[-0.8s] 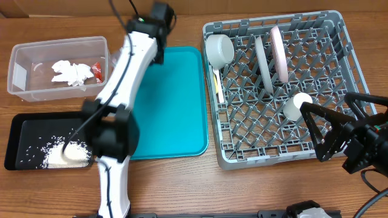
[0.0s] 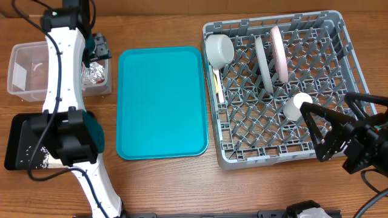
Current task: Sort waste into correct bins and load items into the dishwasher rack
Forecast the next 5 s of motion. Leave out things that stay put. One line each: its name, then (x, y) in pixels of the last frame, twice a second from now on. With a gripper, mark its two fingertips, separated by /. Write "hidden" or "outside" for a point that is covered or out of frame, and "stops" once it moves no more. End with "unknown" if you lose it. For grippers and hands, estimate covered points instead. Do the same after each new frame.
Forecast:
robot's left gripper: (83, 63)/(104, 57) (59, 65)/(104, 54) (63, 66)/(108, 56) (64, 66)/(108, 56) (64, 66)/(108, 56) (65, 66)/(109, 56) (65, 66)/(109, 56) (65, 66)/(109, 56) (65, 66)/(109, 56) (65, 66)/(109, 56) (49, 31)/(102, 35)
robot's right gripper: (302, 106)/(344, 95) (302, 106)/(344, 95) (302, 106)/(344, 95) (306, 100)/(350, 89) (315, 45)/(367, 35) (302, 104)/(344, 100) (279, 127)/(312, 123) (272, 127)/(303, 122) stops

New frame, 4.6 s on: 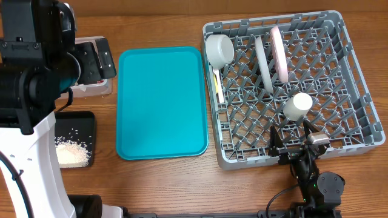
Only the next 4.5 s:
robot's left gripper: (63, 64)/(107, 54) (47, 41)/(102, 49) (74, 103)/(119, 110) (83, 123)/(123, 124) (90, 123)/(127, 124) (96, 128)/(131, 130) stops

